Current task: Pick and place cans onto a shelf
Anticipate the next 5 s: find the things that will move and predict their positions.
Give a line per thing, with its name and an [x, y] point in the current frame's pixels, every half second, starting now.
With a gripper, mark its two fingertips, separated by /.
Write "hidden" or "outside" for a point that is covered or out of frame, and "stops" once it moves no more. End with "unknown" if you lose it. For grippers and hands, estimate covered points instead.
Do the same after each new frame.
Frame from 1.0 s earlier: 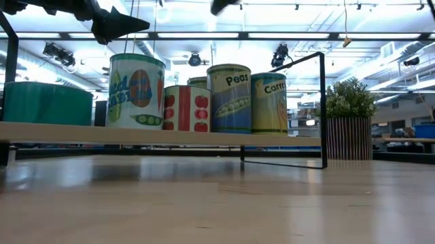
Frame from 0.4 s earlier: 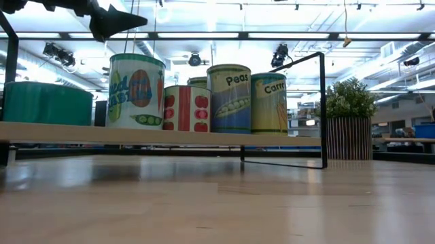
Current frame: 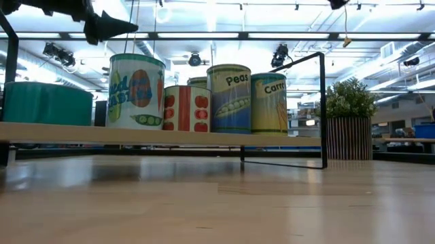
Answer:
robot's left gripper: [139, 27]/outside [129, 62]/[130, 36] [121, 72]/[126, 52] [120, 75]/[125, 56] [118, 73]/[125, 54] [113, 68]/[124, 52] stops
robot's right gripper: outside outside outside/[335, 20] [343, 17]/[333, 35] [343, 14]/[332, 32] [336, 19]/[336, 36] stops

